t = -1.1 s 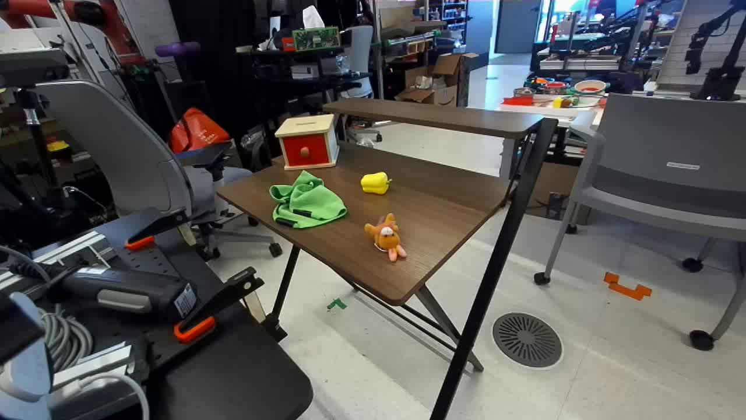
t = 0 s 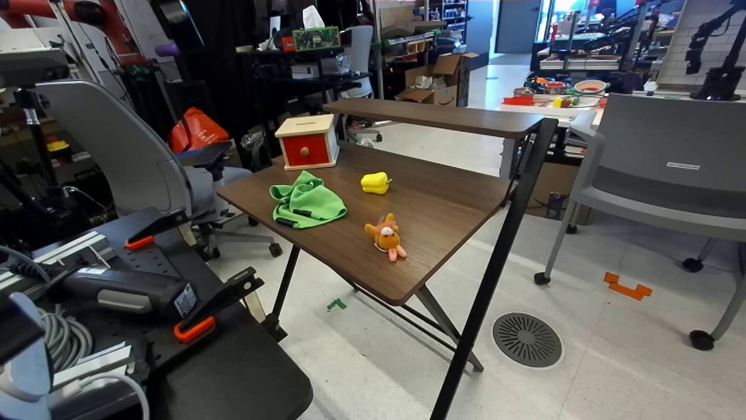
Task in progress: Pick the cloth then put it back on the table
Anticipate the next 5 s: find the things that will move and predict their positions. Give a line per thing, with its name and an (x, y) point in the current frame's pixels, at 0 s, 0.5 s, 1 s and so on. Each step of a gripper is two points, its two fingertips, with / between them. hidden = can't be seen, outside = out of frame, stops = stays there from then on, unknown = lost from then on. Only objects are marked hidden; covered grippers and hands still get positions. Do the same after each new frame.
green cloth: (307, 202) (307, 202) (307, 202) (307, 202) (307, 202) (307, 202) (308, 198) (310, 188) (312, 179) (310, 179) (303, 191)
gripper: (193, 49)/(181, 38) (240, 161)/(233, 136) (262, 206)/(258, 179) (305, 215)/(300, 188) (322, 226)/(318, 200) (327, 222)/(325, 209) (328, 218)/(328, 218) (338, 214)/(338, 213) (330, 158)/(330, 158) (298, 133)/(298, 132) (274, 161)/(273, 161)

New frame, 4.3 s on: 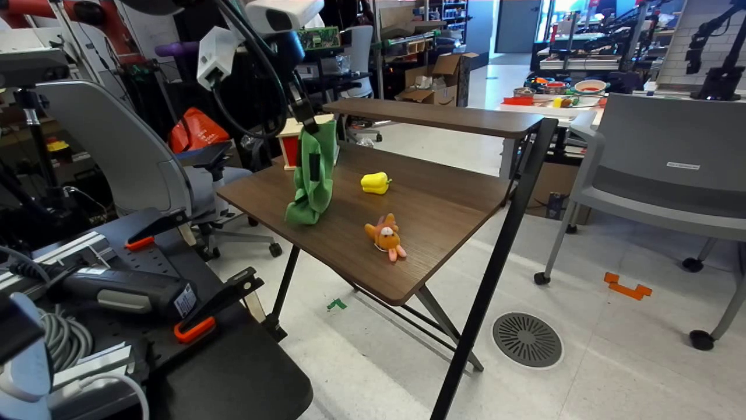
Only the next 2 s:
green cloth: (312, 174) (306, 186) (300, 197) (295, 206) (294, 207)
gripper: (314, 132)/(314, 132) (282, 146)/(281, 145) (271, 181)/(271, 181) (282, 213)/(282, 213) (290, 228)/(287, 220)

